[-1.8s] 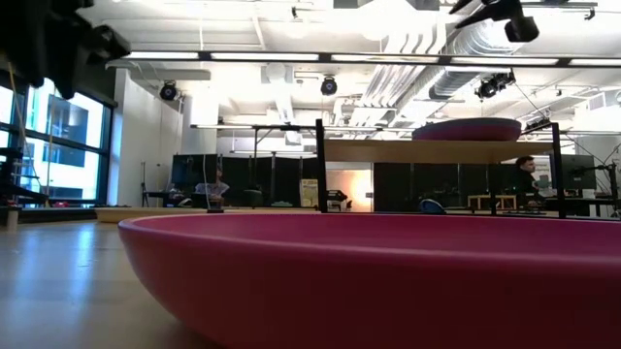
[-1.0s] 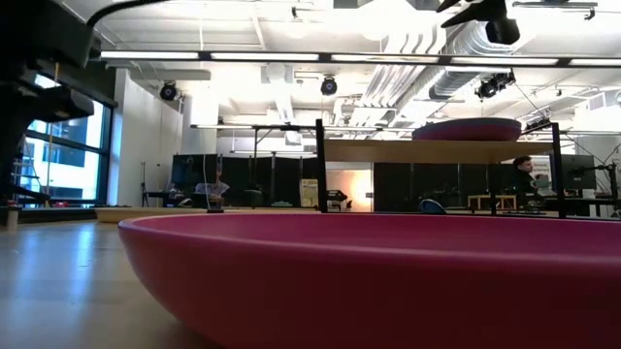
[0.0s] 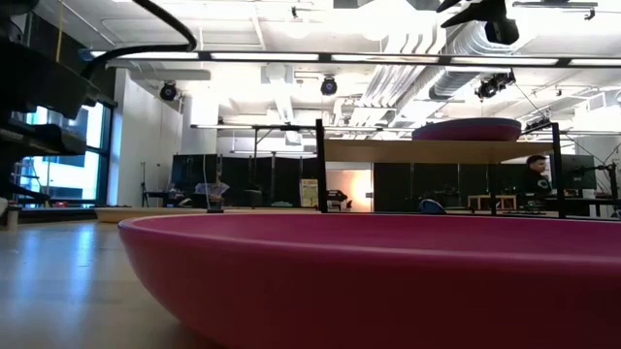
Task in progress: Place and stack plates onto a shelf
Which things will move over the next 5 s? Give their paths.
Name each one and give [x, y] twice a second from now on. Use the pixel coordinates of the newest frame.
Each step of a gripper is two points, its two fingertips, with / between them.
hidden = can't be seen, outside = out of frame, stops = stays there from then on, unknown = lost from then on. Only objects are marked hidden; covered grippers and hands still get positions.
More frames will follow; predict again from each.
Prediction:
beige plate: [2, 207] [9, 187] [57, 162] [164, 127] [254, 102] [270, 113] [275, 111] [278, 111] [278, 114] [276, 115] [286, 114]
robot's left gripper: outside outside [34, 147]/[34, 147] [181, 91]/[181, 91] [243, 90]/[243, 90] [249, 95]/[249, 95] [252, 94]/[252, 94] [256, 92]/[256, 92] stops
robot's right gripper: [437, 14]/[441, 25] [437, 14]/[441, 25] [437, 9]/[442, 28] [431, 18]/[437, 36] [401, 33]/[407, 50] [355, 56]/[363, 66] [326, 77]/[335, 87] [317, 100]/[328, 103] [321, 105]/[321, 106] [321, 105]/[321, 105] [326, 104]/[326, 104]

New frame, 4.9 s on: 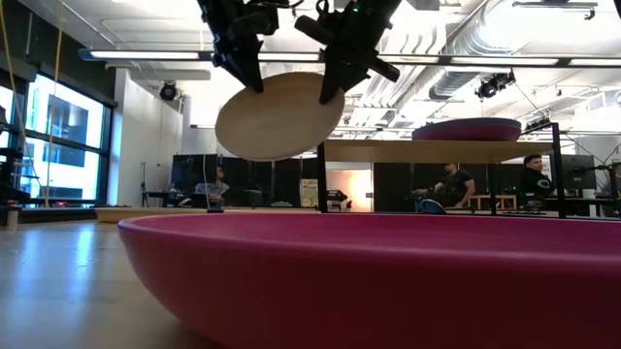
beige plate: [280, 116] [309, 104] [359, 65] [415, 38] [460, 28] [469, 52] [470, 84] [466, 100] [463, 107] [466, 111] [467, 111]
robot's left gripper: [258, 94]/[261, 92] [251, 59]/[254, 56] [236, 38]/[239, 34] stops
robot's right gripper: [326, 105]/[326, 105] [350, 93]/[350, 93] [398, 53]/[398, 53] [449, 26]/[449, 26] [499, 11]/[499, 11] [519, 48]/[519, 48] [510, 90]/[510, 90] [497, 107]/[497, 107] [501, 115]/[501, 115] [502, 113]/[504, 115] [501, 112]/[507, 116]

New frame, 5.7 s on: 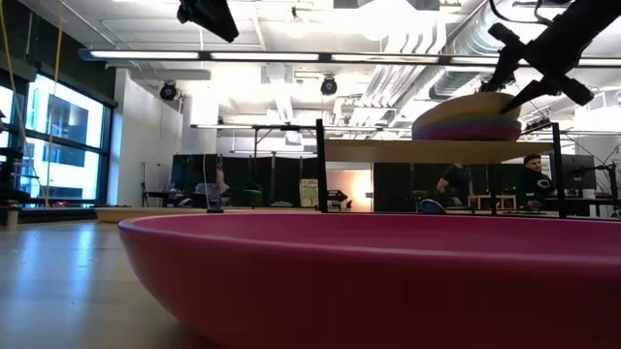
robot's left gripper: [233, 41]/[237, 37] [233, 41]/[237, 37] [233, 41]/[237, 37] [233, 41]/[237, 37] [236, 41]/[239, 36] [247, 71]/[249, 64] [247, 107]/[252, 98] [271, 146]/[280, 136] [277, 167]/[288, 154] [267, 201]/[278, 190] [264, 201]/[274, 190]
robot's right gripper: [485, 99]/[499, 112] [487, 96]/[502, 109] [483, 91]/[497, 105] [485, 98]/[499, 112] [470, 70]/[481, 87] [453, 13]/[456, 35] outside/[457, 15] outside/[458, 15] outside/[460, 22] stops

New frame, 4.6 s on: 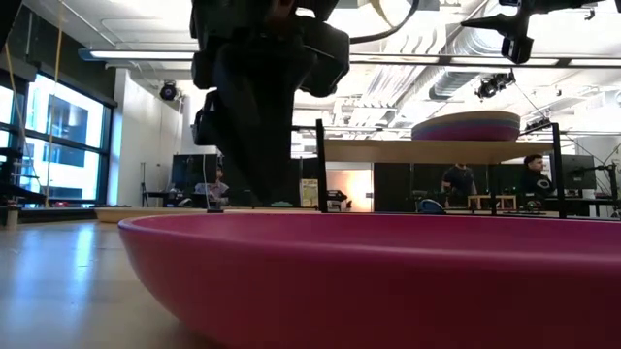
pink plate: [393, 279] [393, 279] [391, 279] [390, 279] [388, 279] [355, 278] [367, 231] [324, 155] [281, 79] [257, 78] [238, 95]
robot's left gripper: [267, 200]/[278, 189] [265, 202]/[275, 192] [275, 234]/[286, 226] [279, 241]/[292, 233] [279, 252]/[286, 249] [280, 239]/[280, 239] [281, 176]/[281, 176] [278, 106]/[278, 106] [250, 73]/[250, 73] [237, 74]/[237, 74] [229, 86]/[229, 86]
robot's right gripper: outside/[460, 23] outside/[460, 24] outside/[460, 25] outside/[460, 25] outside/[460, 24] outside/[460, 23] outside/[460, 22] outside/[459, 19] outside/[448, 22] outside/[410, 12] outside/[378, 13]

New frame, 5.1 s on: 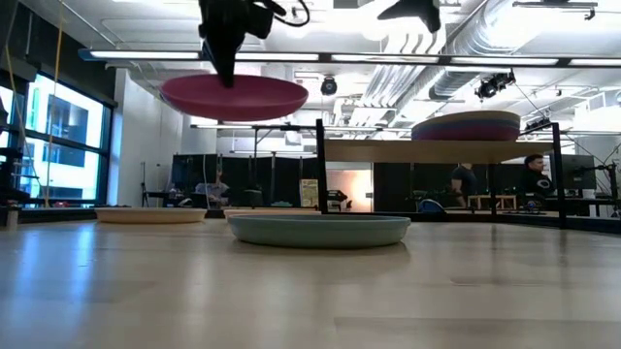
pink plate: [234, 98] [236, 100] [245, 99] [253, 98] [267, 96] [271, 95] [274, 95] [298, 87] [323, 79] [356, 71] [411, 62]
robot's left gripper: [229, 88]/[229, 88] [230, 89]/[230, 89] [237, 89]/[237, 89] [242, 88]/[242, 88] [254, 86]/[254, 86] [256, 85]/[256, 85] [261, 85]/[261, 84] [261, 84]/[263, 82] [257, 76]/[260, 72] [252, 60]/[254, 55] [251, 60]/[254, 55]
robot's right gripper: [370, 1]/[376, 19] [336, 42]/[345, 54] [310, 68]/[322, 76] [308, 82]/[321, 89] [309, 82]/[320, 90] [317, 89]/[317, 89] [322, 93]/[322, 93] [324, 94]/[324, 94] [350, 91]/[350, 91] [398, 64]/[398, 64] [453, 54]/[453, 54]

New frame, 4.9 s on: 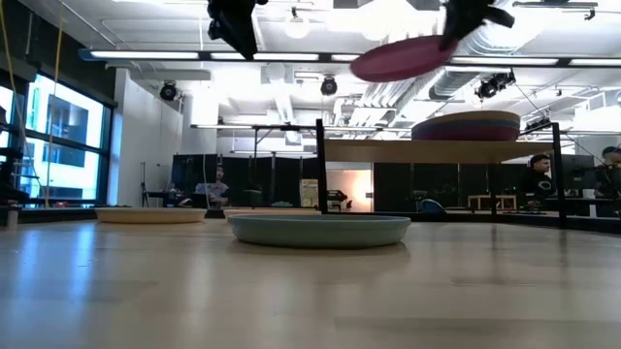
pink plate: [404, 58] [442, 79] [465, 96] [463, 105] [464, 114] [465, 115] stops
robot's right gripper: [441, 52]/[441, 52] [489, 75]/[489, 75] [513, 91]/[513, 91] [505, 102]/[505, 102] [505, 120]/[505, 120] [507, 121]/[507, 121] [506, 117]/[509, 119] [506, 101]/[516, 106] [526, 90]/[537, 93] [528, 105]/[532, 106] [527, 114]/[529, 115]

